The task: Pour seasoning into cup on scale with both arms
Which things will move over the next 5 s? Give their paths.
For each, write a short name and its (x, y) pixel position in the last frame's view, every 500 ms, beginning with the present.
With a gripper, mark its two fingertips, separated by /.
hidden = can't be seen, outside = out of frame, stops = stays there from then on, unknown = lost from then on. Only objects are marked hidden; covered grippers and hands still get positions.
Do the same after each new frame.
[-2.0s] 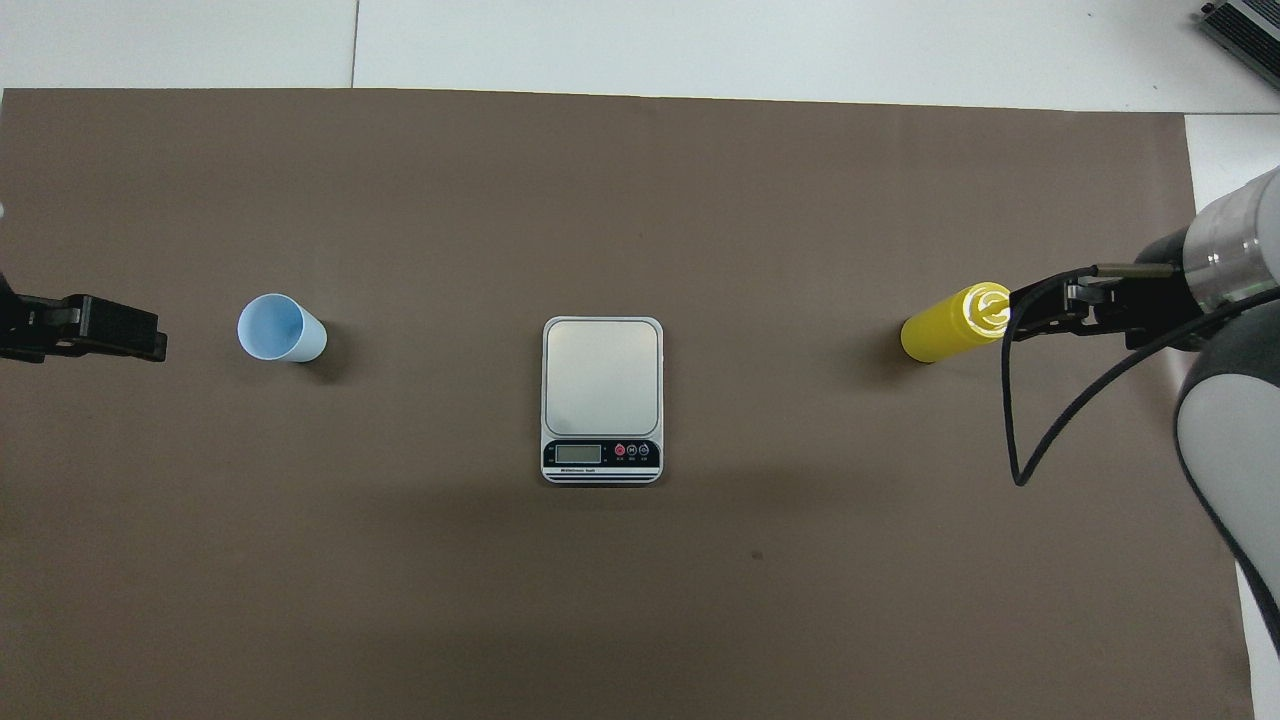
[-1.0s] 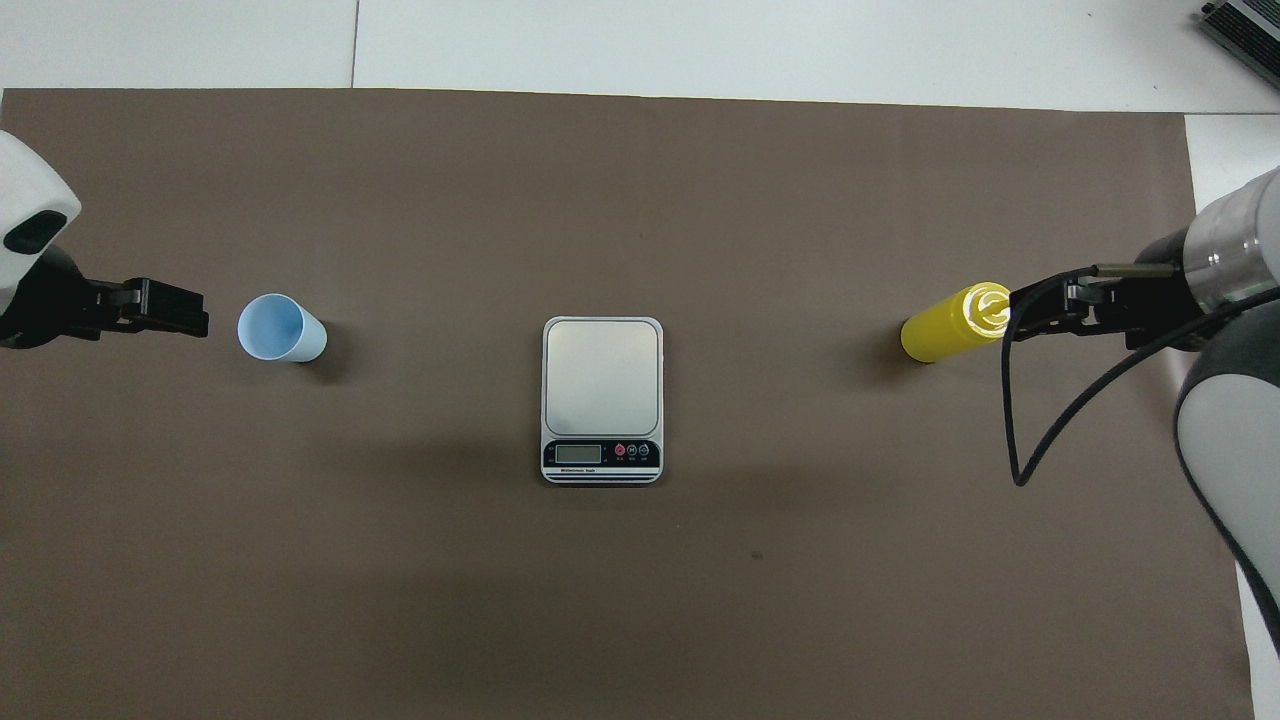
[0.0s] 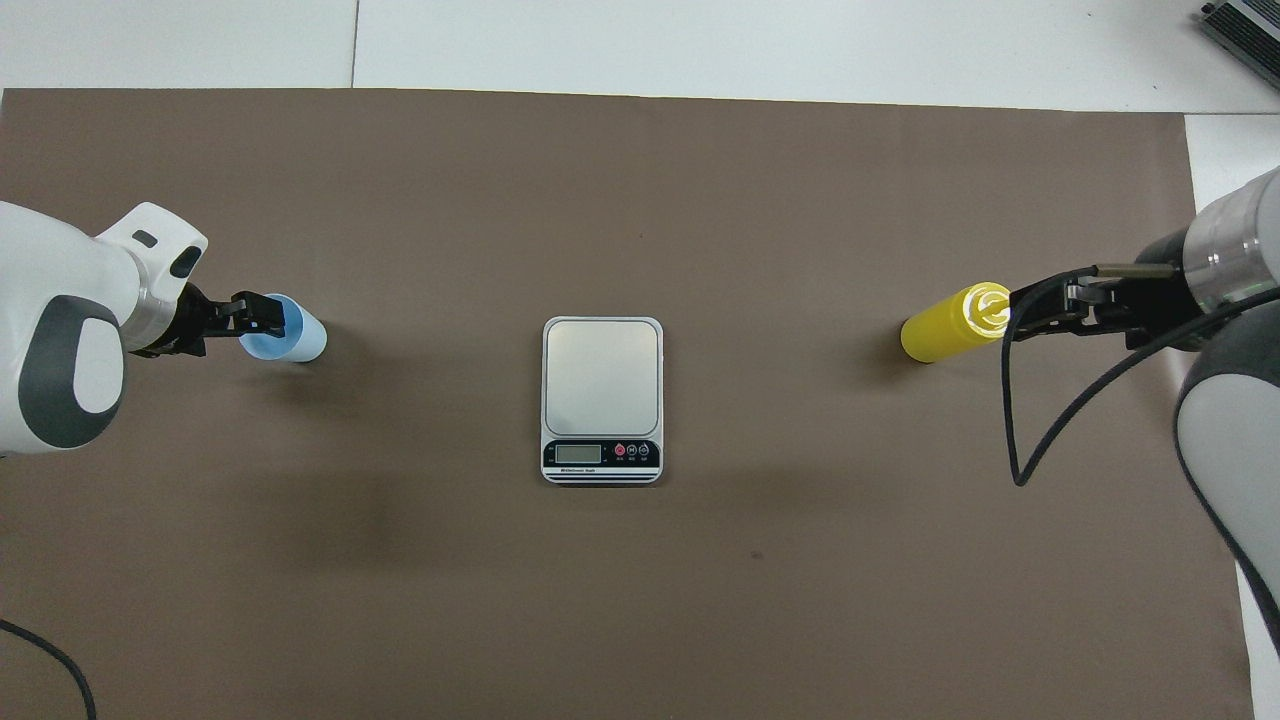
light blue cup: (282, 328) (280, 324) (275, 314) (294, 294) (408, 287) (551, 316) (594, 348) (604, 362) (608, 366) (598, 358) (598, 358)
robot's left gripper: (271, 324)/(197, 342) (287, 338)/(222, 358) (264, 345)/(257, 347) (241, 297)/(238, 297) (392, 296)/(388, 297) (535, 323)/(532, 324) (562, 352)/(559, 352) (574, 364)/(572, 365) (589, 362)/(560, 368) (473, 301)/(390, 316) (331, 307)/(234, 319)

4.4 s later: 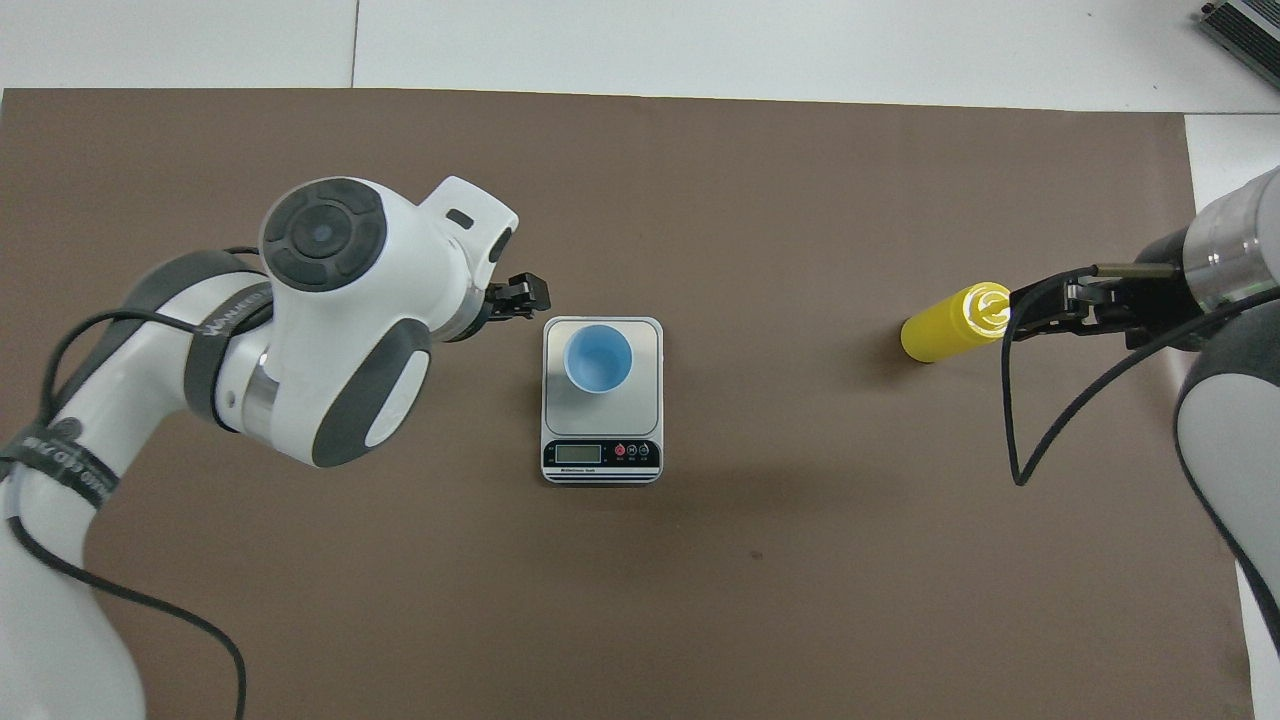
yellow squeeze bottle: (958, 324) (958, 324) (958, 324) (958, 324) (958, 324) (958, 324) (958, 324) (958, 324) (954, 324) (952, 324) (882, 267)
robot's left gripper: (528, 306)/(454, 324) (369, 306)/(276, 317) (248, 318)/(144, 329) (136, 330)/(27, 336) (154, 337)/(42, 338) (132, 348)/(15, 347) (132, 347)/(14, 346) (148, 351)/(31, 348) (151, 353)/(35, 350) (141, 352)/(25, 350) (140, 354)/(23, 352)
robot's right gripper: (1128, 335)/(1019, 327) (1132, 354)/(1022, 346) (1180, 343)/(1075, 317) (1198, 343)/(1128, 272) (1187, 346)/(1144, 267) (1131, 339)/(1105, 262) (1057, 341)/(1041, 268) (986, 343)/(976, 272) (961, 350)/(954, 280) (953, 351)/(945, 297) (901, 297)/(901, 248)

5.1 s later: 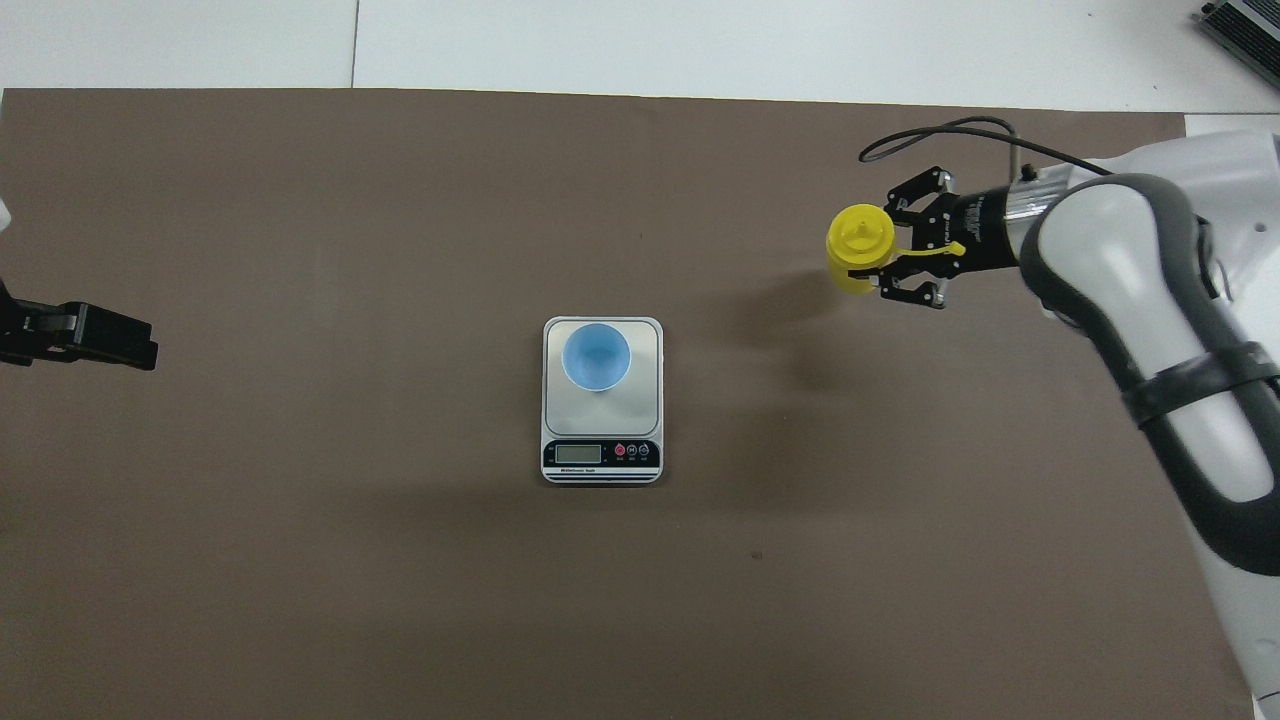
yellow squeeze bottle: (858, 248) (780, 261) (733, 266) (716, 262) (714, 250) (717, 249) (702, 244) (702, 244) (690, 250) (690, 250) (668, 242)
robot's right gripper: (854, 272)/(857, 230) (763, 274)/(760, 230) (746, 278)/(732, 237) (721, 287)/(695, 252) (722, 278)/(692, 247) (726, 279)/(694, 248) (710, 261)/(680, 229) (712, 261)/(682, 230) (699, 265)/(667, 235) (699, 265)/(668, 235) (669, 269)/(643, 234)

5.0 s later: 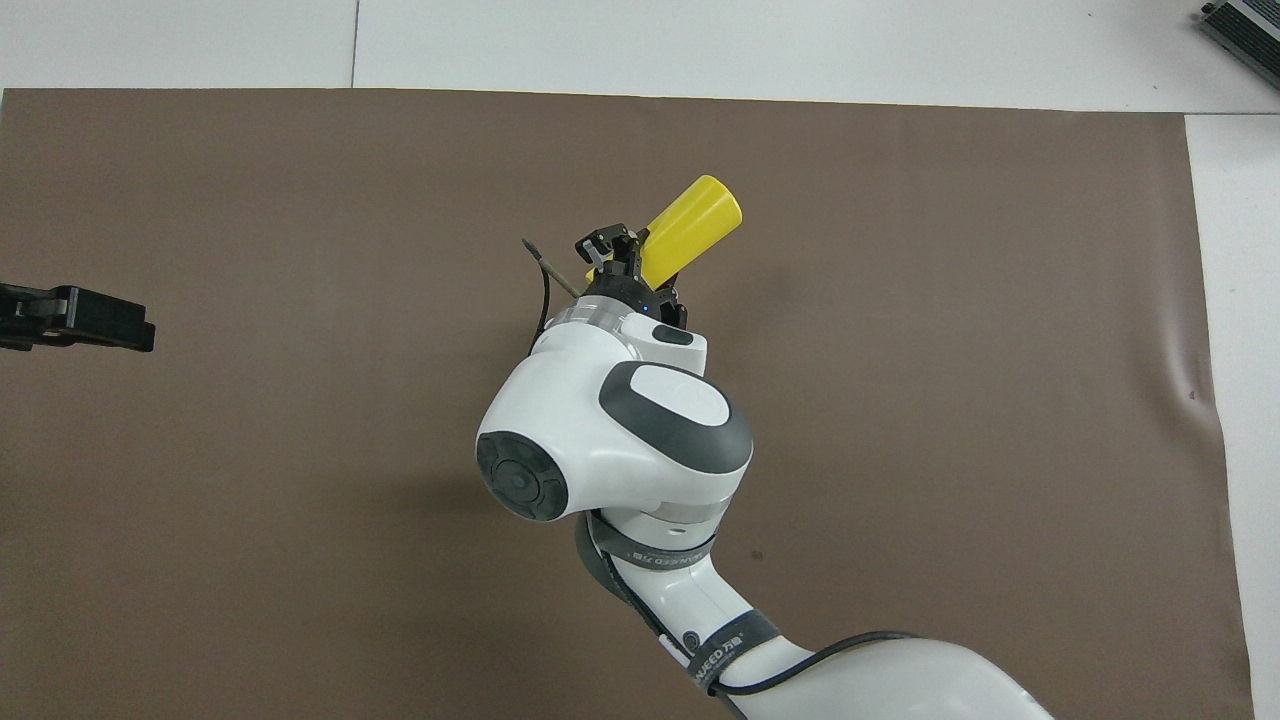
yellow squeeze bottle: (668, 242) (694, 228) (714, 232) (742, 204) (842, 238) (942, 272) (957, 324) (961, 355) stops
robot's right gripper: (669, 269)/(643, 234) (692, 260)/(678, 215) (708, 258)/(708, 208) (763, 234)/(776, 181) (832, 242)/(847, 191) (929, 301)/(935, 254) (962, 355)/(964, 311) (956, 380)/(954, 339) (954, 381)/(951, 344) (957, 382)/(953, 339) (959, 385)/(955, 334)

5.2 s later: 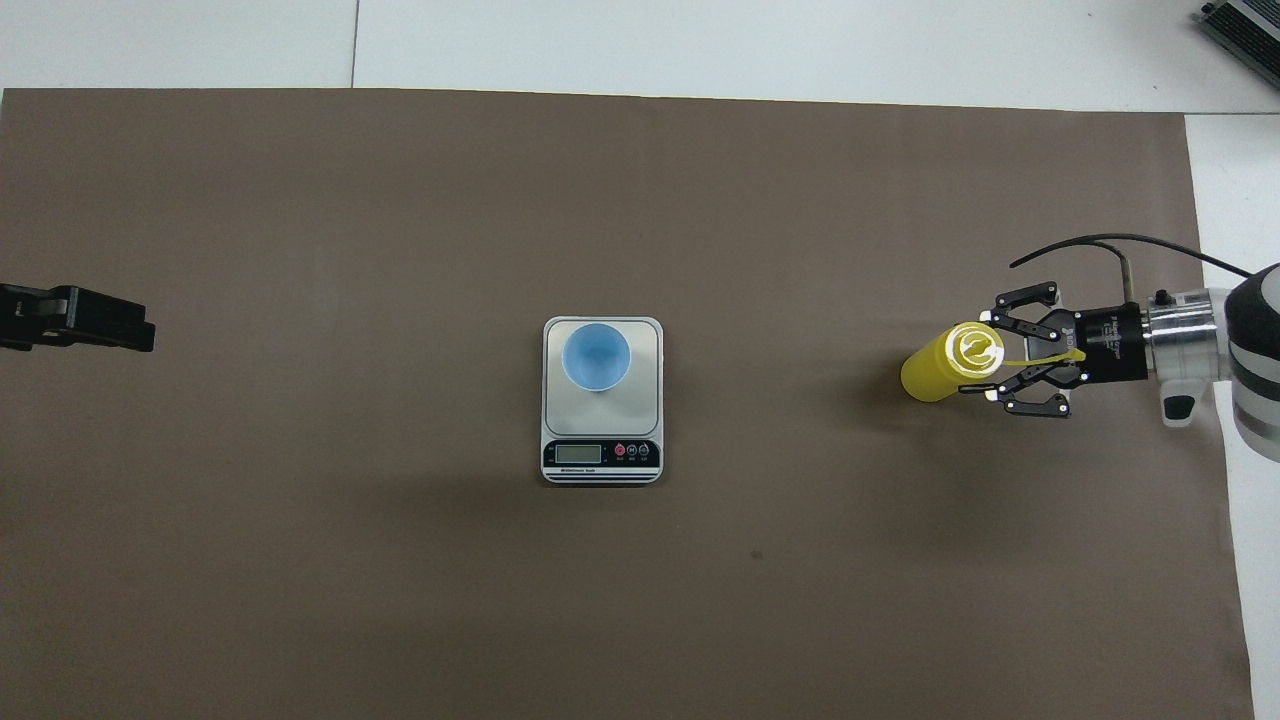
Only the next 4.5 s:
robot's left gripper: (138, 335)/(22, 336) (137, 334)/(22, 335) (141, 343)/(26, 343) (165, 341)/(55, 341) (158, 341)/(47, 342) stops
robot's right gripper: (960, 385)/(956, 331) (988, 394)/(979, 327) (1046, 401)/(1020, 329) (1108, 374)/(1054, 313) (1113, 350)/(1033, 310) (1080, 324)/(989, 304) (1117, 315)/(1012, 296) (1160, 322)/(1044, 311) (1142, 334)/(1033, 331) (1140, 338)/(1031, 335)

